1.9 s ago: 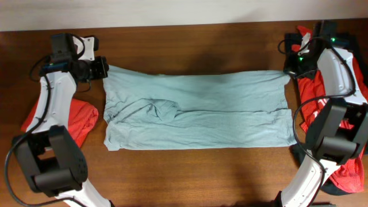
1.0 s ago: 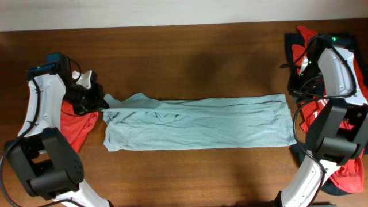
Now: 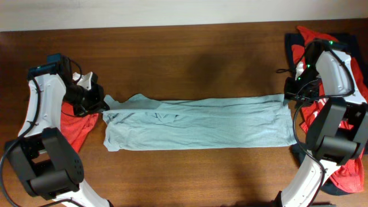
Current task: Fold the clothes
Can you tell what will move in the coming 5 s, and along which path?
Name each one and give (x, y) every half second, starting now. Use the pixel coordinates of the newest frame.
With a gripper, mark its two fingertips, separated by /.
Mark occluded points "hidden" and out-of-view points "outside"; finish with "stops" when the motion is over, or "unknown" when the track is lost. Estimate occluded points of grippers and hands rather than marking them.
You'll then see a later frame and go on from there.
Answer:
robot's left gripper: (110, 109)/(110, 109) (110, 109)/(110, 109) (110, 108)/(110, 108) (110, 113)/(110, 113) (103, 123)/(103, 123) (99, 125)/(104, 123) (112, 112)/(116, 111) stops
robot's right gripper: (284, 104)/(295, 108) (283, 101)/(292, 103) (283, 103)/(287, 104) (285, 114)/(286, 114) (295, 118)/(296, 118) (291, 120)/(299, 122) (277, 114)/(293, 119) (271, 112)/(291, 118) (283, 113)/(303, 122) (278, 112)/(298, 121) (280, 119)/(284, 121)

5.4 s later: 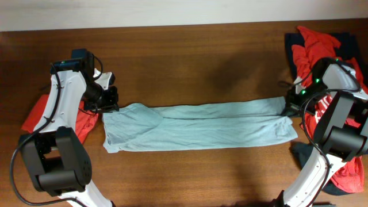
light blue T-shirt: (199, 125) (204, 122) (204, 122) (203, 122) (203, 122) (192, 123) (185, 124) stops
robot's right gripper: (282, 116)/(282, 116) (282, 108)/(293, 112) (279, 115)/(296, 121) (283, 119)/(284, 119) (293, 97)/(293, 97) (237, 101)/(237, 101) (208, 112)/(211, 111) (206, 112)/(213, 110) (215, 109)/(222, 107) (221, 124)/(227, 122) (198, 133)/(203, 131)

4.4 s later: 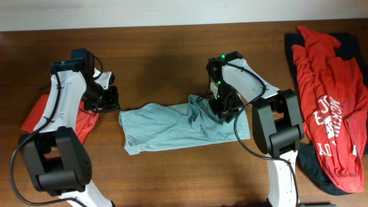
light blue T-shirt: (185, 124) (185, 124) (185, 124) (185, 124) (185, 124) (179, 123) (141, 116) (146, 119) (156, 122) (157, 122) (159, 122)
robot's left gripper: (113, 111)/(120, 109) (113, 111)/(120, 109) (113, 111)/(120, 109) (109, 117)/(125, 113) (123, 139)/(138, 134) (134, 135)/(134, 135) (83, 97)/(83, 96) (127, 94)/(128, 94) (167, 109)/(167, 109) (169, 112)/(171, 113) (169, 113)/(175, 115)
robot's right gripper: (222, 124)/(227, 122) (203, 131)/(208, 129) (194, 131)/(197, 129) (205, 101)/(211, 98) (232, 84)/(240, 82) (234, 83)/(242, 82) stops

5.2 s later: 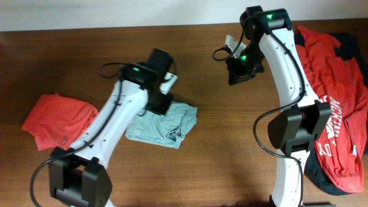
light blue T-shirt: (160, 122) (160, 122) (159, 121) (158, 122) (154, 122) (156, 125) (155, 126) (154, 126) (154, 126) (164, 124) (177, 120)
robot's left gripper: (156, 106)/(162, 109) (137, 105)/(142, 106) (144, 100)/(147, 101) (149, 108)/(152, 108) (141, 110)/(148, 111) (136, 119)/(143, 119) (139, 125)/(144, 125) (130, 100)/(139, 101) (130, 110)/(139, 111) (129, 119)/(137, 119) (144, 128)/(148, 128)
robot's right gripper: (229, 84)/(231, 83) (180, 105)/(180, 105) (179, 120)/(179, 120) (175, 123)/(177, 123) (175, 139)/(176, 139) (179, 135)/(181, 135) (213, 99)/(216, 99) (188, 102)/(192, 100) (163, 122)/(166, 120) (178, 135)/(181, 133) (202, 101)/(209, 99)

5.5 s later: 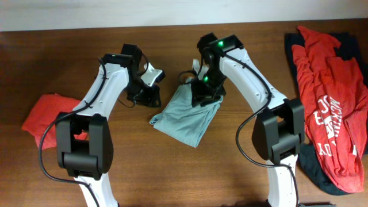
light blue T-shirt: (187, 115) (186, 116) (186, 116) (183, 116) (179, 116) (179, 116) (179, 116) (180, 118) (140, 105) (98, 104) (74, 108)
robot's left gripper: (157, 105)/(161, 106) (168, 113)/(171, 114) (165, 119)/(169, 121) (161, 122)/(165, 123) (146, 103)/(166, 110) (161, 88)/(179, 97) (173, 92)/(185, 95) (184, 100)/(184, 100) (140, 83)/(141, 83) (91, 87)/(92, 87) (66, 92)/(67, 92)
robot's right gripper: (192, 106)/(200, 106) (180, 135)/(186, 136) (184, 137)/(191, 138) (193, 137)/(201, 136) (227, 121)/(235, 121) (230, 120)/(239, 120) (231, 121)/(239, 121) (231, 121)/(239, 121) (238, 118)/(246, 119) (256, 107)/(265, 108) (257, 107)/(266, 108)

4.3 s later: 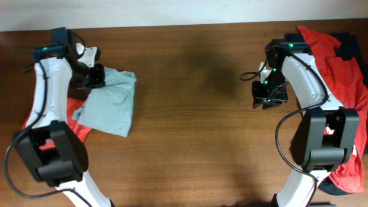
light blue T-shirt: (108, 102) (83, 106) (68, 108) (67, 110) (68, 113) stops
robot's left gripper: (105, 84)/(106, 84) (77, 89)/(78, 88) (58, 93)/(59, 93) (47, 94)/(54, 92) (25, 105)/(43, 95) (84, 72)/(111, 72) (98, 66)/(128, 71) (83, 100)/(118, 104) (84, 124)/(119, 128) stops
robot's right gripper: (254, 107)/(263, 108) (257, 107)/(266, 108) (257, 108)/(266, 109) (257, 109)/(266, 110) (257, 109)/(266, 110) (255, 76)/(265, 77) (249, 63)/(276, 64) (266, 95)/(300, 94) (262, 148)/(293, 147) (264, 151)/(296, 150) (264, 144)/(298, 140)

